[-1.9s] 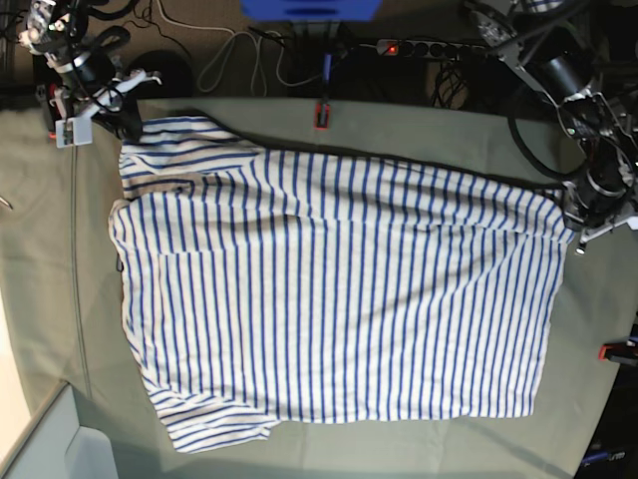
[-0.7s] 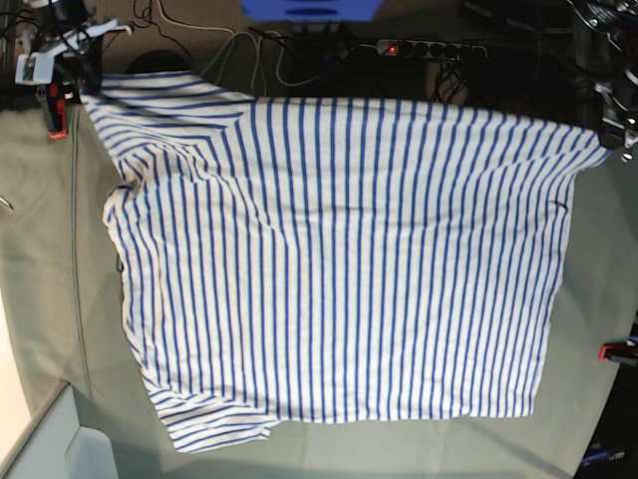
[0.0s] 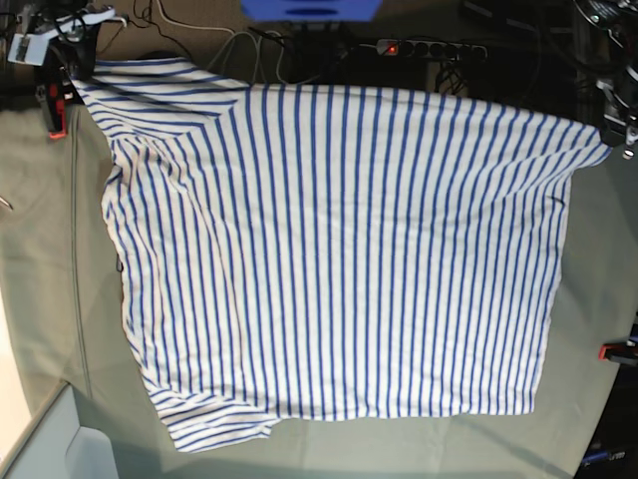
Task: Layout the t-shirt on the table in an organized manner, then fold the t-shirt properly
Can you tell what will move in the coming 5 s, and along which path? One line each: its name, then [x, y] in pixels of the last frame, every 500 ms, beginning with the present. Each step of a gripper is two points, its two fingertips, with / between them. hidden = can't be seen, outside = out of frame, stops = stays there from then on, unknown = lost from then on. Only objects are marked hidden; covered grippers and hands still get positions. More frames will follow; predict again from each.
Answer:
blue and white striped t-shirt: [325, 250] [325, 271] [326, 287] [327, 303] [327, 310] [326, 312] [326, 312] [326, 312] [326, 312] [325, 310] [327, 295]
robot's left gripper: [611, 138]/[611, 140] [619, 180]/[619, 181] [606, 240]/[606, 242] [579, 280]/[579, 281] [578, 308]/[578, 309] [573, 310]/[568, 319] [586, 256]/[571, 281] [568, 218]/[557, 244] [559, 233]/[558, 235] [568, 231]/[567, 233] [592, 213]/[592, 215]
robot's right gripper: [86, 71]/[84, 71] [83, 138]/[81, 138] [109, 226]/[107, 226] [117, 275]/[115, 275] [115, 285]/[113, 285] [117, 290]/[114, 290] [108, 274]/[74, 272] [126, 234]/[91, 234] [132, 207]/[98, 207] [119, 196]/[118, 196] [97, 178]/[96, 178]

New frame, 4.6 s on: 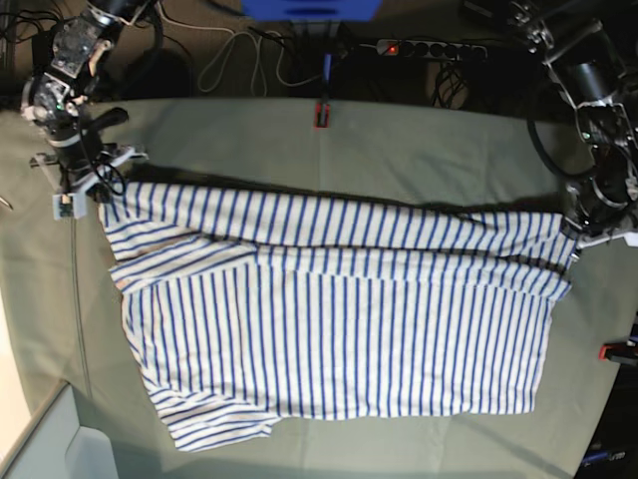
blue and white striped t-shirt: [325, 309] [327, 291] [329, 273] [331, 255] [329, 249] [328, 242] stops
robot's left gripper: [572, 231]/[571, 233] [591, 208]/[590, 210] [606, 241]/[605, 243] [592, 176]/[591, 178] [579, 155]/[579, 157] [579, 166]/[578, 167] [579, 147]/[572, 179] [636, 245]/[632, 279] [606, 300]/[582, 328] [588, 289]/[557, 308] [580, 289]/[548, 305]
robot's right gripper: [108, 195]/[107, 196] [90, 177]/[88, 177] [59, 203]/[57, 203] [82, 140]/[80, 140] [102, 111]/[95, 111] [88, 137]/[62, 138] [85, 172]/[60, 173] [126, 279]/[94, 280] [161, 315]/[134, 314] [170, 302]/[154, 303] [163, 298]/[160, 299]

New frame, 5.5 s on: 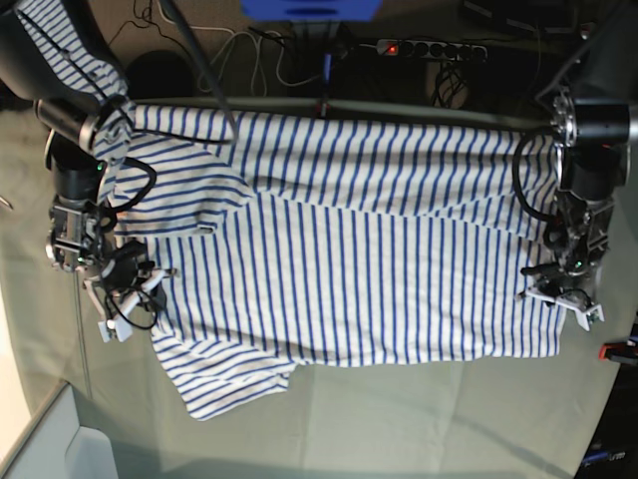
blue and white striped t-shirt: [328, 242] [327, 240] [326, 230] [324, 212] [323, 200] stops
robot's left gripper: [561, 288]/[550, 294] [551, 301]/[549, 302] [550, 307]/[548, 308] [575, 277]/[573, 278] [575, 233]/[573, 234] [566, 220]/[564, 221] [597, 220]/[571, 237] [598, 249]/[578, 272] [574, 272]/[548, 290] [571, 261]/[552, 276] [560, 268]/[559, 269]
robot's right gripper: [163, 298]/[160, 298] [163, 298]/[160, 299] [126, 297]/[123, 298] [116, 261]/[113, 262] [120, 214]/[117, 214] [123, 206]/[117, 207] [115, 213]/[91, 215] [116, 234]/[92, 236] [117, 235]/[92, 237] [115, 243]/[91, 245] [118, 286]/[95, 286]

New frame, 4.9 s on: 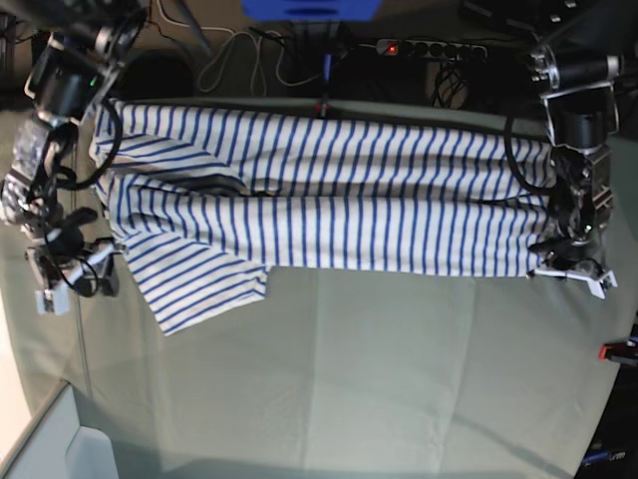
blue and white striped t-shirt: [323, 198] [323, 198] [324, 199] [330, 232] [331, 225] [329, 207] [328, 194] [327, 189] stops
robot's left gripper: [563, 266]/[557, 271] [560, 267]/[558, 269] [562, 281]/[560, 282] [578, 344]/[576, 345] [580, 358]/[578, 359] [576, 297]/[574, 298] [593, 254]/[591, 256] [585, 209]/[583, 210] [591, 204]/[589, 205] [589, 187]/[580, 194] [598, 193]/[574, 211]
robot's right gripper: [113, 287]/[91, 286] [142, 270]/[120, 271] [151, 266]/[149, 266] [126, 354]/[125, 354] [117, 332]/[116, 332] [115, 255]/[113, 255] [97, 215]/[96, 215] [121, 164]/[119, 164] [119, 161]/[118, 161] [122, 155]/[119, 155] [119, 165]/[94, 168]

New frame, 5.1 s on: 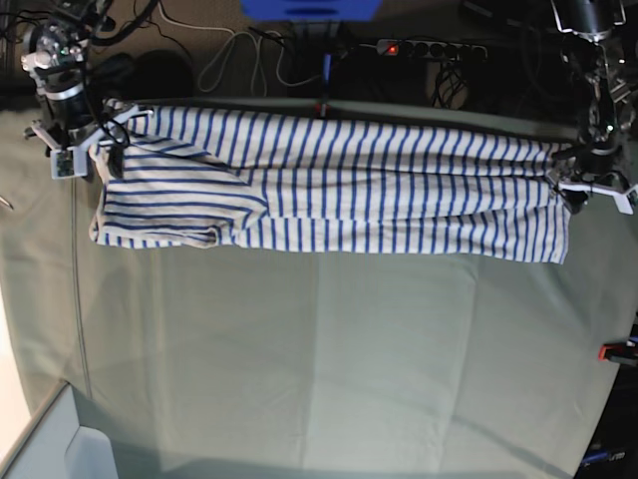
blue and white striped t-shirt: [326, 186] [326, 186] [326, 186] [314, 185] [282, 183] [266, 182] stops
robot's left gripper: [598, 189]/[572, 208] [588, 199]/[560, 222] [562, 210]/[558, 213] [522, 231]/[518, 232] [346, 229]/[341, 229] [293, 213]/[288, 212] [271, 215]/[266, 213] [285, 210]/[243, 190] [290, 180]/[252, 160] [261, 181]/[227, 154] [430, 258]/[392, 251]
robot's right gripper: [119, 171]/[94, 173] [171, 177]/[147, 180] [171, 180]/[147, 183] [171, 180]/[147, 183] [171, 178]/[147, 181] [171, 177]/[147, 180] [171, 177]/[147, 180] [169, 177]/[145, 180] [166, 179]/[142, 182] [112, 187]/[90, 184] [138, 177]/[103, 172]

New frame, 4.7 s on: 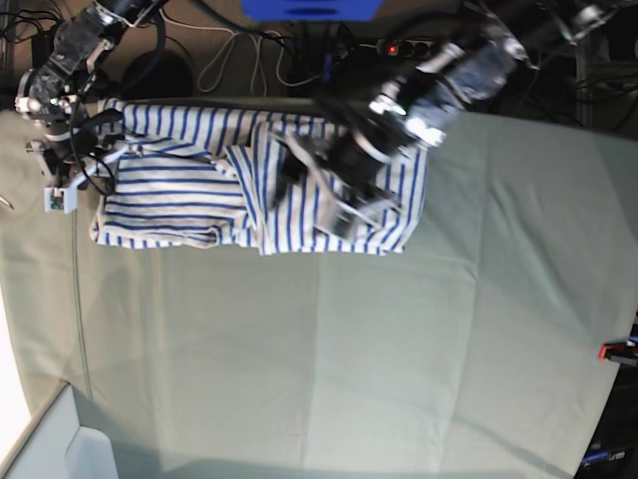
blue and white striped t-shirt: [260, 182] [261, 182] [262, 182] [265, 184] [275, 187] [297, 189] [320, 191] [327, 191] stops
robot's left gripper: [314, 225]/[276, 204] [478, 250]/[441, 250] [514, 246]/[478, 251] [513, 247]/[477, 251] [513, 245]/[477, 250] [540, 232]/[505, 239] [552, 214]/[518, 222] [550, 214]/[517, 223] [551, 215]/[517, 223] [550, 214]/[516, 223] [550, 204]/[516, 212]
robot's right gripper: [111, 184]/[87, 182] [138, 185]/[104, 179] [129, 183]/[124, 182] [102, 196]/[96, 195] [178, 203]/[172, 205] [298, 232]/[292, 236] [366, 206]/[361, 211] [384, 207]/[380, 212] [386, 232]/[353, 267] [322, 204]/[321, 205] [333, 187]/[331, 188]

